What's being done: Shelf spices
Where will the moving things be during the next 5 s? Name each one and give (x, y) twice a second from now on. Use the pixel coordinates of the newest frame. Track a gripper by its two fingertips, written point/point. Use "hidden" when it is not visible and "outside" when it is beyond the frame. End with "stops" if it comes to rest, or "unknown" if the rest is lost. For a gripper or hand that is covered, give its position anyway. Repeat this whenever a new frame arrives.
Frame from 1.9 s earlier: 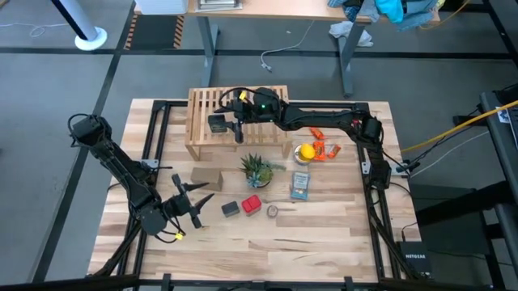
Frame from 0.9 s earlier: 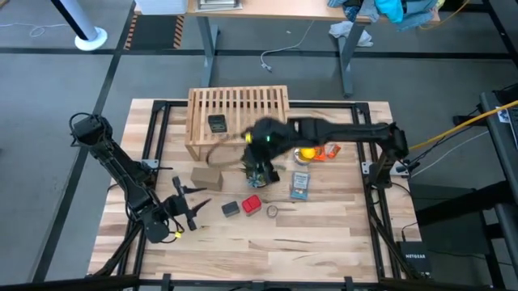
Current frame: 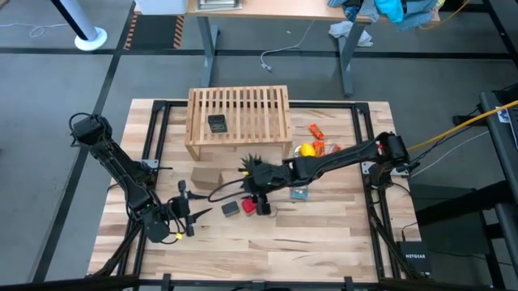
black spice tin: (231, 209) (231, 209) (231, 209) (231, 209) (231, 209) (231, 209) (230, 209) (228, 209) (222, 206) (222, 181) (226, 150)
robot's right gripper: (242, 198)/(241, 187) (237, 200)/(237, 189) (238, 207)/(237, 196) (236, 209)/(235, 199) (236, 209)/(235, 199) (232, 209)/(231, 199) (230, 212)/(229, 202) (228, 211)/(227, 203) (222, 208)/(220, 200) (222, 185)/(221, 176) (226, 150)/(226, 142)

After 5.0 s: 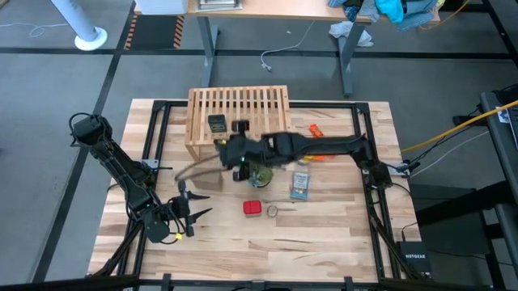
black spice tin: (217, 124) (217, 123) (217, 123) (217, 123) (217, 121) (217, 120) (218, 119) (220, 120) (227, 120) stops
black spice tin: (226, 150) (223, 144) (220, 137) (217, 131) (218, 130) (219, 129) (220, 128) (222, 128) (230, 130) stops
robot's right gripper: (226, 150)/(226, 142) (219, 139)/(219, 131) (217, 140)/(217, 132) (217, 134)/(217, 126) (217, 133)/(218, 122) (220, 134)/(220, 119) (222, 130)/(224, 115) (233, 131)/(234, 117) (254, 140)/(256, 126) (243, 139)/(245, 124) (249, 177)/(249, 161)

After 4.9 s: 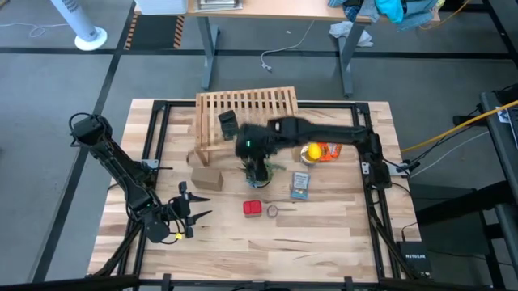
robot's right gripper: (245, 167)/(245, 152) (258, 203)/(258, 187) (261, 212)/(260, 197) (256, 217)/(256, 202) (251, 217)/(251, 202) (249, 214)/(251, 200) (249, 216)/(251, 202) (250, 212)/(251, 201) (249, 199)/(249, 187) (251, 162)/(252, 150) (255, 139)/(256, 127)

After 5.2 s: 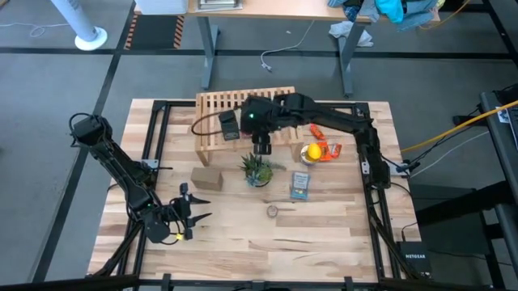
robot's left gripper: (211, 203)/(212, 213) (211, 204)/(213, 214) (211, 204)/(213, 214) (211, 204)/(213, 214) (211, 204)/(213, 214) (211, 204)/(213, 214) (211, 204)/(213, 214) (211, 198)/(214, 207) (214, 185)/(218, 193) (213, 166)/(219, 174) (213, 157)/(216, 160)
robot's right gripper: (252, 136)/(253, 124) (254, 130)/(254, 119) (254, 128)/(254, 117) (250, 126)/(250, 116) (253, 128)/(254, 110) (256, 128)/(256, 109) (278, 136)/(276, 116) (292, 148)/(293, 129) (297, 148)/(302, 130) (297, 150)/(302, 132) (298, 153)/(303, 136)

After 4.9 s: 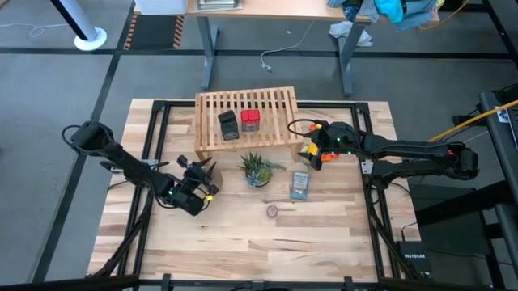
robot's left gripper: (212, 158)/(216, 162) (213, 153)/(213, 154) (210, 148)/(211, 149) (208, 143)/(208, 144) (206, 139)/(206, 139) (209, 147)/(209, 147) (204, 149)/(204, 149) (203, 156)/(204, 156) (203, 171)/(203, 171) (205, 183)/(205, 183) (207, 185)/(207, 186)
robot's right gripper: (298, 153)/(303, 136) (298, 156)/(302, 139) (291, 158)/(295, 141) (285, 161)/(288, 145) (283, 160)/(286, 144) (282, 158)/(285, 142) (286, 156)/(289, 139) (296, 145)/(303, 127) (305, 154)/(307, 136) (304, 158)/(305, 144) (303, 161)/(302, 148)

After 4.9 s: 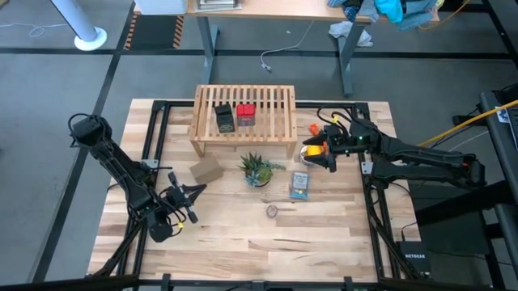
small round spice jar: (272, 212) (272, 212) (272, 212) (272, 212) (272, 211) (269, 210) (268, 177) (267, 135) (266, 128) stops
robot's right gripper: (304, 157)/(303, 143) (294, 194)/(293, 176) (281, 212)/(282, 194) (272, 223)/(274, 205) (269, 218)/(271, 205) (265, 216)/(266, 206) (264, 183)/(267, 172) (260, 134)/(265, 125) stops

